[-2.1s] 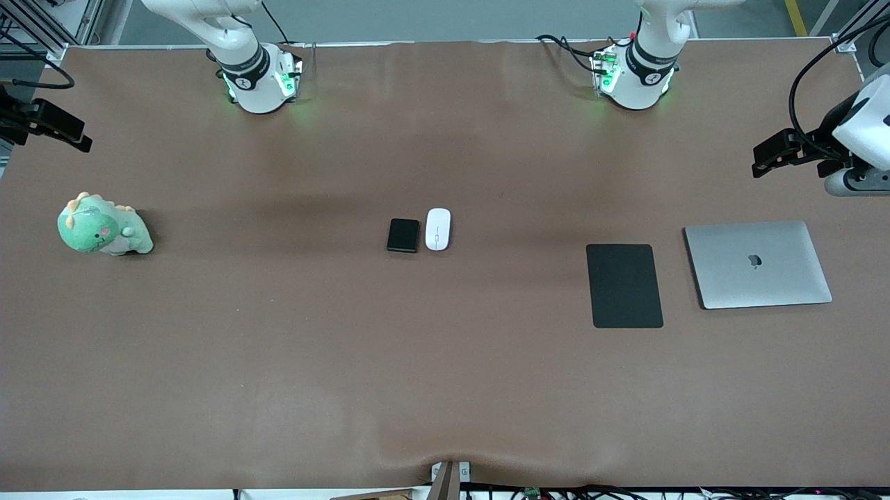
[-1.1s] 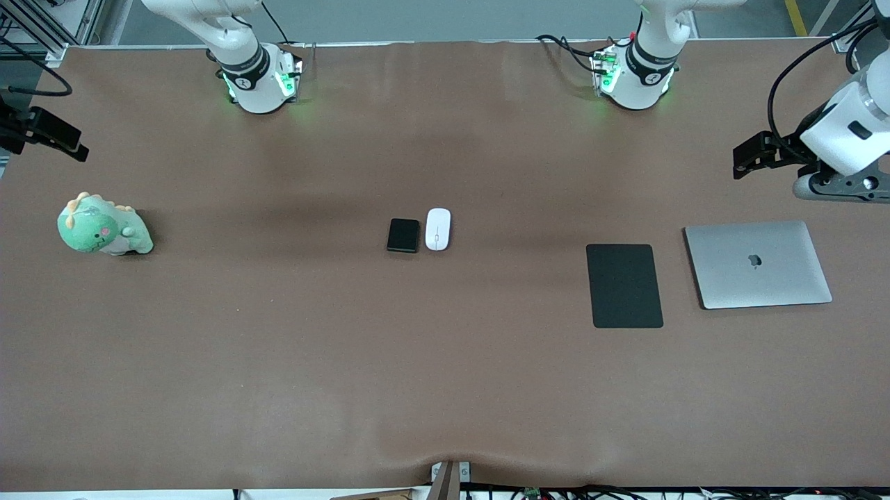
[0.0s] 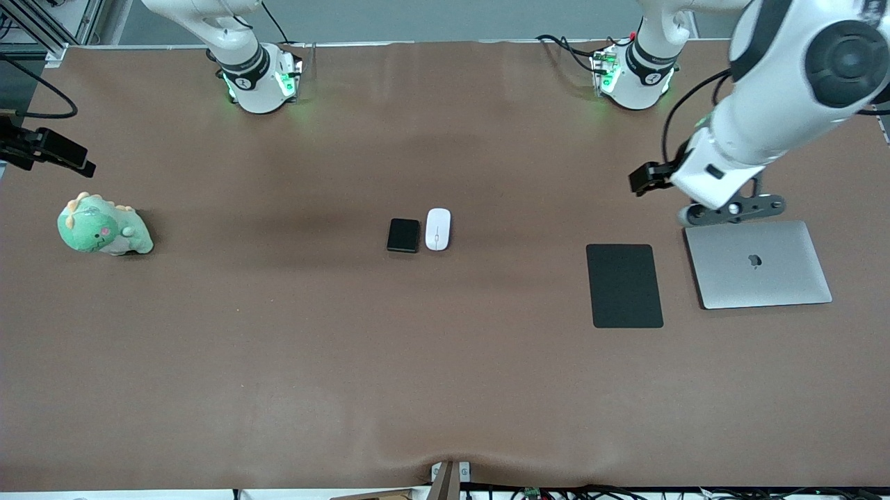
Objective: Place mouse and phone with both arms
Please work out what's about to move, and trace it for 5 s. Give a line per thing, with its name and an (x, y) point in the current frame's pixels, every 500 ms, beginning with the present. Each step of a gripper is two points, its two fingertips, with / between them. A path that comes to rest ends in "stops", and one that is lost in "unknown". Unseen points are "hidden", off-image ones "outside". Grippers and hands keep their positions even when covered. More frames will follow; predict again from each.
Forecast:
robot's left gripper: (641, 191)/(693, 184) (603, 189)/(655, 180) (569, 196)/(617, 188) (542, 207)/(588, 199) (515, 212)/(560, 204) (470, 212)/(514, 207) (428, 229)/(469, 226) (422, 243)/(460, 241) (420, 238)/(456, 238) stops
robot's right gripper: (34, 165)/(91, 172) (40, 170)/(96, 176) (40, 171)/(96, 177) (41, 171)/(97, 178) (42, 172)/(98, 179) (45, 175)/(100, 181) (46, 177)/(102, 183) (57, 184)/(112, 189) (59, 187)/(114, 192) (61, 188)/(115, 193) (65, 191)/(119, 195)

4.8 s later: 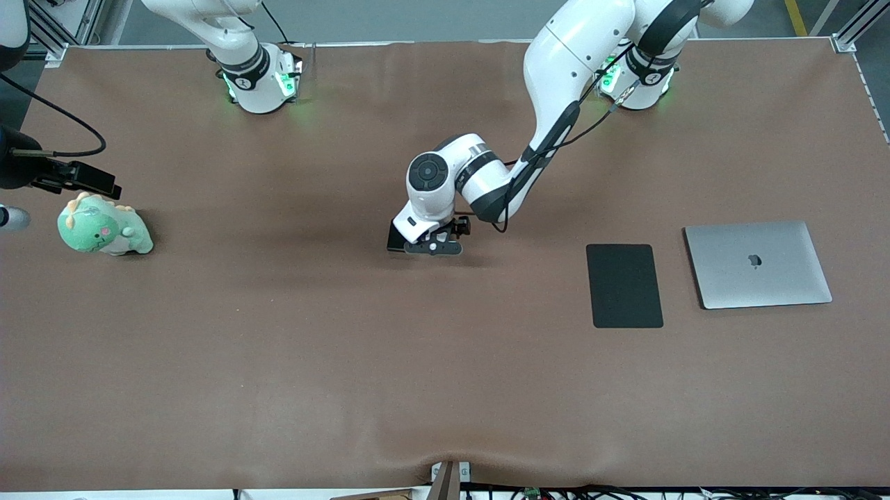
white computer mouse: hidden hidden hidden hidden hidden hidden hidden (576, 265) (622, 274) (647, 280) (645, 282)
robot's left gripper: (421, 234)/(456, 235) (422, 234)/(456, 235) (423, 234)/(457, 235) (424, 234)/(456, 235) (428, 236)/(450, 236) (425, 243)/(447, 242) (449, 262)/(475, 259) (535, 275)/(563, 269) (621, 297)/(650, 294) (642, 293)/(671, 297) (625, 294)/(651, 298)
robot's right gripper: (63, 189)/(118, 194) (73, 198)/(125, 200) (82, 200)/(133, 203) (79, 200)/(131, 202) (76, 200)/(127, 200) (92, 206)/(142, 204) (145, 220)/(192, 214) (204, 228)/(249, 225) (250, 232)/(294, 232) (292, 233)/(334, 235) (331, 230)/(370, 233)

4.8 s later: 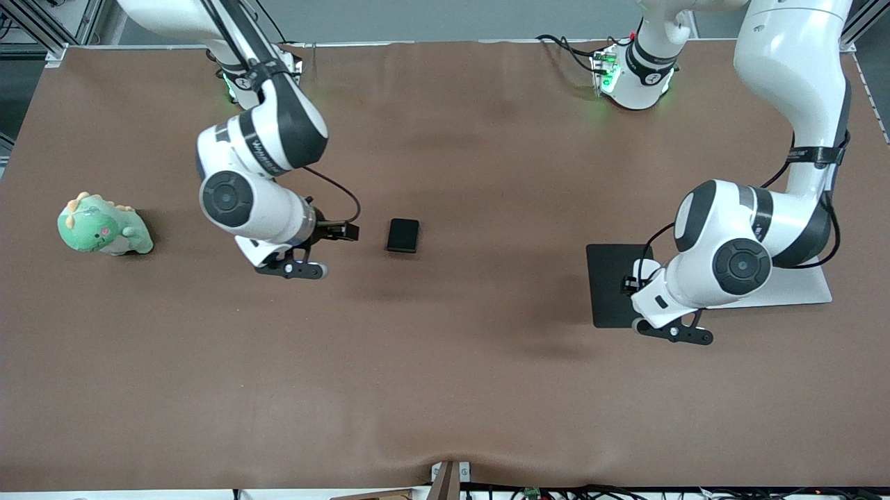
white computer mouse: (645, 281) (645, 283) (644, 286) (637, 288) (630, 290) stops
small black phone: (403, 235) (403, 235) (403, 235) (403, 235) (403, 235) (403, 235) (392, 237) (345, 235) (287, 231) (240, 231) (221, 227)
robot's left gripper: (631, 293)/(658, 297) (622, 296)/(648, 300) (628, 295)/(654, 301) (618, 298)/(642, 303) (614, 297)/(638, 300) (614, 298)/(637, 301) (608, 296)/(644, 301) (615, 299)/(653, 304) (642, 292)/(686, 296) (679, 262)/(730, 264) (708, 244)/(765, 244)
robot's right gripper: (311, 232)/(352, 235) (343, 229)/(381, 232) (370, 234)/(405, 236) (383, 236)/(418, 238) (385, 235)/(418, 236) (388, 235)/(416, 237) (380, 234)/(408, 238) (333, 231)/(362, 238) (274, 227)/(304, 232) (226, 228)/(256, 230) (206, 226)/(234, 226)

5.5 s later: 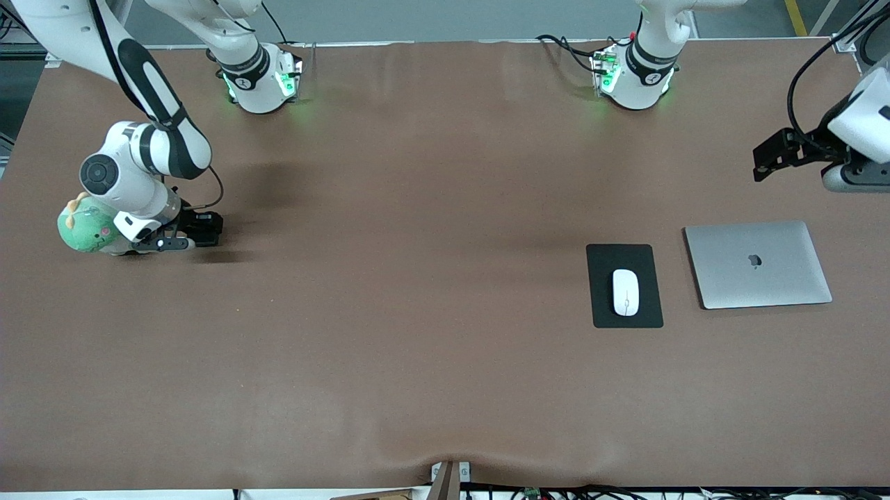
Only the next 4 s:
robot's left gripper: (757, 178)/(820, 179) (755, 163)/(818, 164) (757, 155)/(819, 158) stops
robot's right gripper: (189, 230)/(217, 229) (192, 231)/(223, 230) (168, 236)/(205, 234) (123, 223)/(166, 220) (62, 197)/(109, 191) (23, 174)/(75, 164) (5, 141)/(62, 124) (44, 138)/(99, 118) (37, 139)/(95, 120)

